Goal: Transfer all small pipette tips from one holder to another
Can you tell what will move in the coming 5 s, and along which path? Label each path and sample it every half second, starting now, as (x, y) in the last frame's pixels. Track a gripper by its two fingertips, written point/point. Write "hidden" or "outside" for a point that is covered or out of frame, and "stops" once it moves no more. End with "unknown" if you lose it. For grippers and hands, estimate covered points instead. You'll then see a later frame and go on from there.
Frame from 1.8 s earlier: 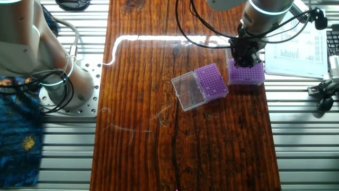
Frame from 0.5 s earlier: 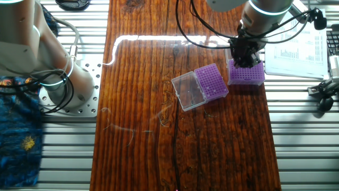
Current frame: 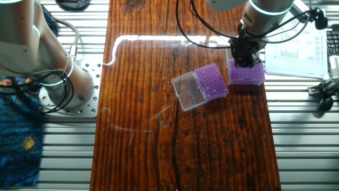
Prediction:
gripper: (237, 66)/(238, 66) (238, 67)/(238, 68) (237, 68)/(238, 69) (237, 69)/(238, 69) (235, 67)/(237, 68) (227, 65)/(231, 69) (217, 68)/(220, 72) (209, 68)/(211, 72) (206, 71)/(208, 75) stops

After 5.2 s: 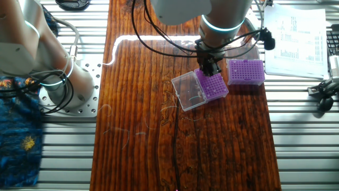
small clear pipette tip: (205, 76) (206, 75) (207, 73) (214, 71) (228, 70) (239, 72) (239, 75) (238, 76) (238, 76) (238, 76) hidden
gripper: (203, 71)/(206, 75) (204, 73)/(204, 73) (205, 70)/(206, 71) (212, 68)/(212, 69) (230, 68)/(230, 68) (238, 72)/(238, 73) (238, 75)/(239, 76) stops

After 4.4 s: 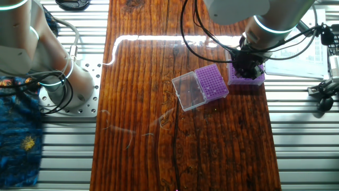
small clear pipette tip: (215, 92) (215, 92) (215, 92) (215, 92) (215, 92) (215, 92) (215, 92) (215, 92) (216, 92) (220, 91) (229, 84)
gripper: (238, 76)/(239, 76) (238, 76)/(238, 77) (235, 76)/(238, 80) (223, 81)/(227, 85) (220, 87)/(221, 90) (218, 91)/(218, 92) (215, 89)/(218, 94) (214, 90)/(217, 94) (216, 92)/(216, 93) (216, 91)/(217, 91) (226, 85)/(226, 86)

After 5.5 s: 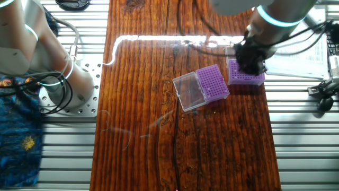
small clear pipette tip: (242, 72) (247, 68) (249, 68) (248, 68) (247, 68) (244, 68) (243, 68) (243, 68) (243, 68) hidden hidden
gripper: (241, 72)/(242, 72) (248, 65)/(249, 65) (250, 66)/(251, 67) (249, 66)/(249, 67) (246, 67)/(247, 68) (244, 67)/(245, 67) (244, 67)/(244, 68) (244, 67)/(245, 69) (242, 73)/(245, 78) (226, 84)/(229, 88) (222, 89)/(225, 93)

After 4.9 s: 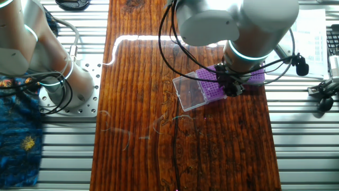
small clear pipette tip: (225, 91) (225, 91) (225, 91) (225, 91) (229, 89) (235, 86) (244, 78) (253, 70) (259, 63) (258, 61) (257, 60)
gripper: (222, 88)/(225, 93) (224, 89)/(227, 94) (224, 90)/(227, 95) (226, 92)/(227, 92) (228, 91)/(228, 91) (234, 85)/(234, 86) (245, 77)/(245, 77) (254, 63)/(255, 64) (261, 61)/(262, 61) (259, 60)/(259, 60) (258, 59)/(258, 59)

